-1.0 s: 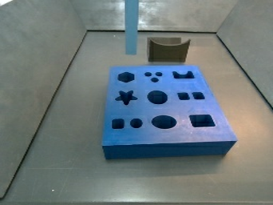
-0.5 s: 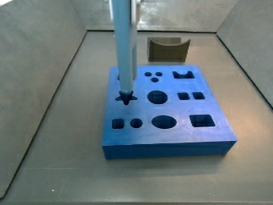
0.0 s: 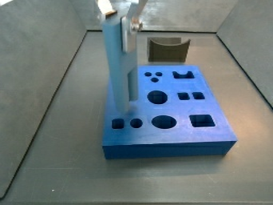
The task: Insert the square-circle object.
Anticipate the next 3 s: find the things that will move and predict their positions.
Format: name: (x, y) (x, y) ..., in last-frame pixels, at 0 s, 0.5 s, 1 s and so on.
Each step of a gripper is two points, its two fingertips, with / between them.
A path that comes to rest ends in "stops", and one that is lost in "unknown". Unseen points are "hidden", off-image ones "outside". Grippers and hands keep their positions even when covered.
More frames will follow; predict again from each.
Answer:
light blue square-circle peg: (122, 62) (117, 82) (116, 91) (117, 91) (120, 91) (120, 94) (121, 97)
gripper: (131, 50)/(109, 44) (121, 71)/(106, 60) (115, 84)/(107, 69) (112, 83)/(109, 67) (113, 84)/(115, 67) (115, 83)/(118, 66) (116, 85)/(118, 69)

